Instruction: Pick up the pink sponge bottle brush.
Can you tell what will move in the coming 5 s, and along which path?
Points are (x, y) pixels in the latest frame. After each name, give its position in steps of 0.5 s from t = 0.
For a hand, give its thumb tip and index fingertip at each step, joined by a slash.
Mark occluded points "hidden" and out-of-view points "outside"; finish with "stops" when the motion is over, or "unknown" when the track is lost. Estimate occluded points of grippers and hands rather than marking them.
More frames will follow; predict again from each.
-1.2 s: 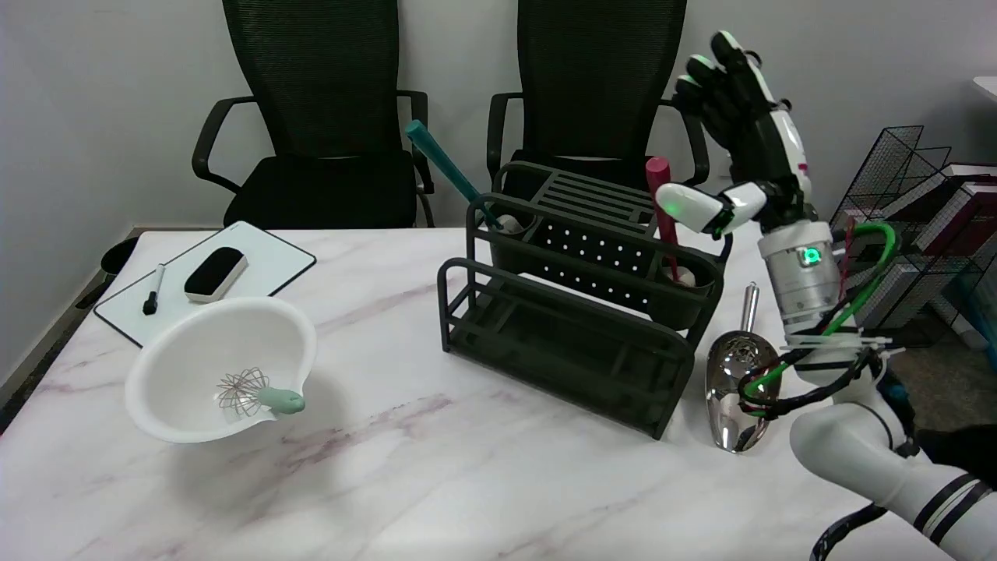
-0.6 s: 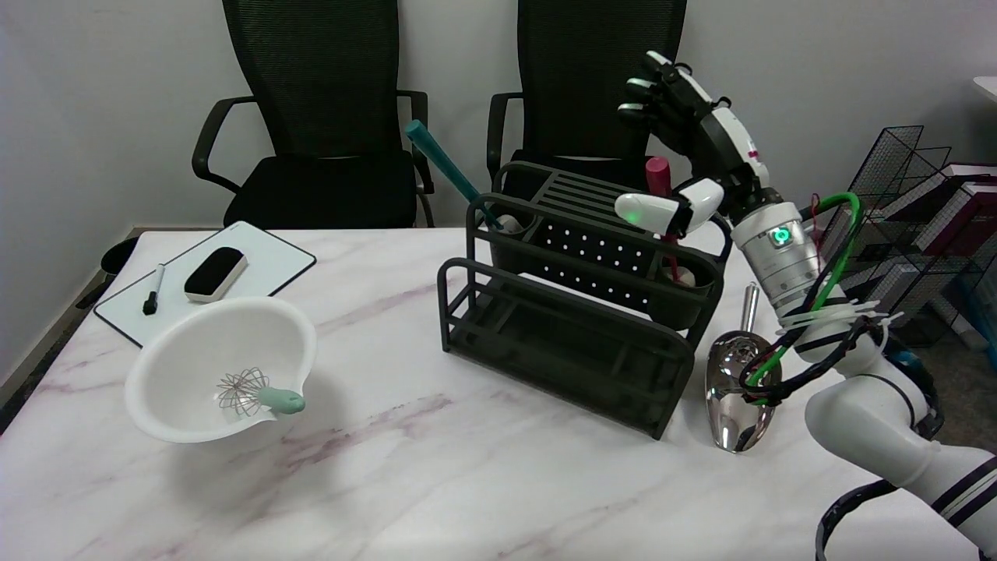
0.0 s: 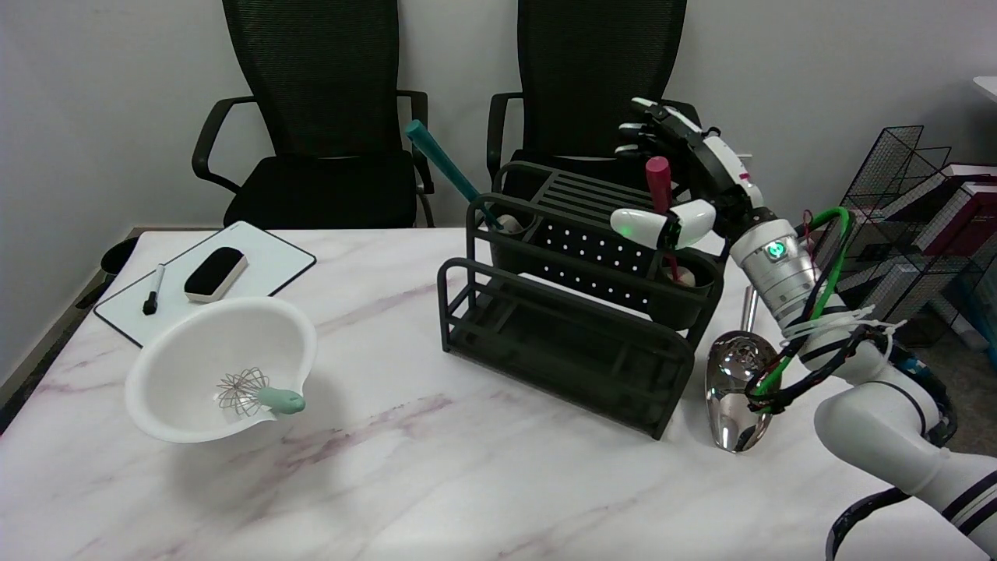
pink sponge bottle brush: (670, 242) (673, 242) (687, 242) (695, 235) (705, 218) (702, 206) (712, 182) (736, 153) (752, 130) (764, 103) (727, 89)
five-fingered robot hand: (615, 220)/(636, 101) (615, 224)/(623, 133) (620, 208)/(625, 151) (640, 174)/(656, 169) (658, 145)/(675, 151) (675, 117)/(684, 135) (704, 80)/(703, 115) (745, 39)/(735, 85) (770, 9)/(756, 59) (786, 0)/(770, 29) (754, 0)/(736, 13)

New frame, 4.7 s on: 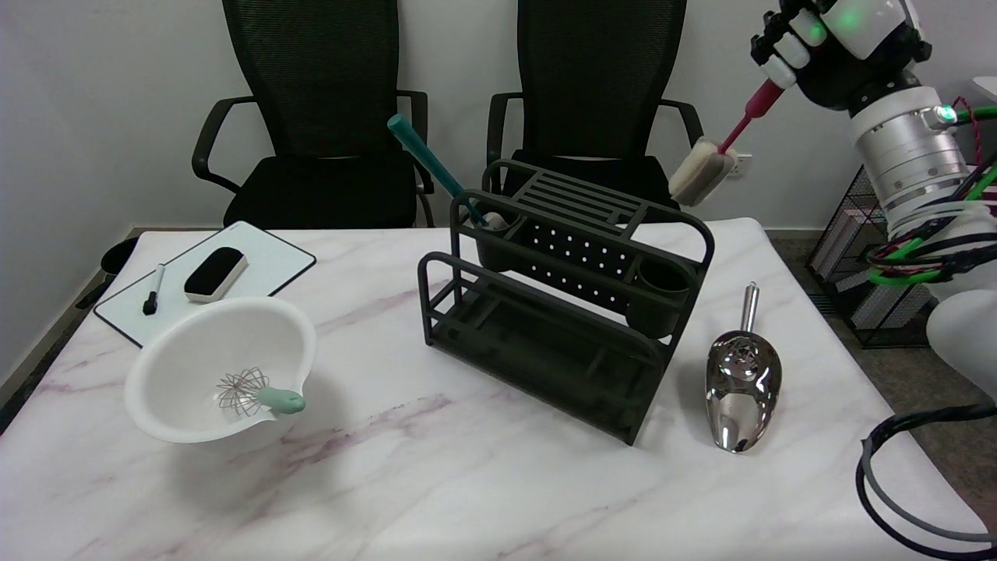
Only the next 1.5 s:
pink sponge bottle brush: (770, 90) (698, 88) (612, 105) (545, 132)
five-fingered robot hand: (795, 0)/(777, 16) (726, 0)/(708, 11) (639, 0)/(627, 18) (570, 0)/(567, 34)

